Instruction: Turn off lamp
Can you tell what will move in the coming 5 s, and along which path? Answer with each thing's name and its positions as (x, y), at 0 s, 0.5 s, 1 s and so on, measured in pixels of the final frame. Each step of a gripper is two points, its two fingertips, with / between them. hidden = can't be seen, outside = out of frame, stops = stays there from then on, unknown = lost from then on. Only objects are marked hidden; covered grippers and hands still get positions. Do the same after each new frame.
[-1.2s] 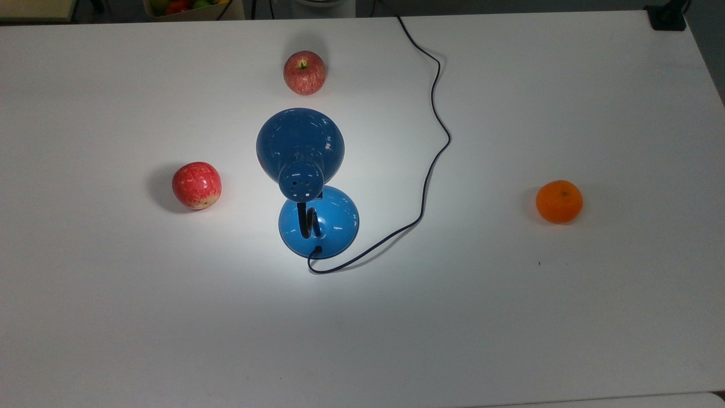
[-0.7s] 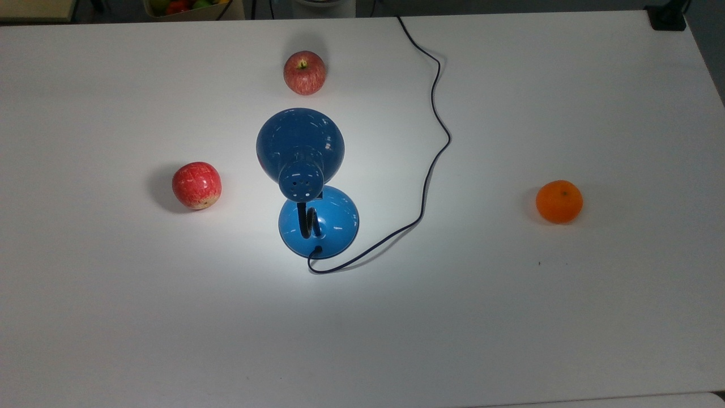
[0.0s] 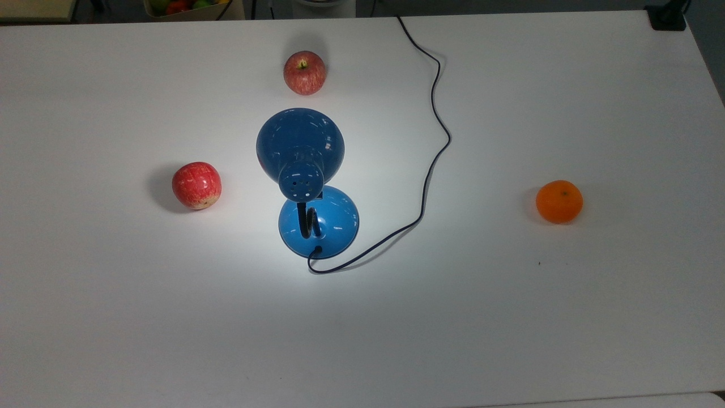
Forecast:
robot gripper: (223, 8)/(272, 6) (239, 10)/(255, 9) (242, 19)/(252, 19) (250, 50)/(255, 50) (269, 97)/(275, 97) (299, 142)/(305, 142) (316, 176)/(322, 177) (319, 188)/(325, 189) (319, 194)/(325, 195) (317, 194)/(322, 195) (313, 190)/(318, 191)

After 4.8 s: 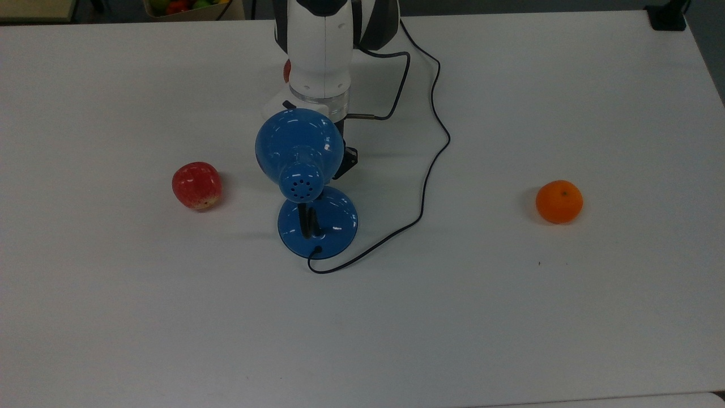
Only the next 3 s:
robot gripper: (315, 195)/(321, 196) (309, 183)/(315, 184) (301, 152)/(306, 153) (294, 88)/(300, 88) (277, 38)/(288, 39) (256, 18)/(286, 19) (246, 10)/(293, 11)

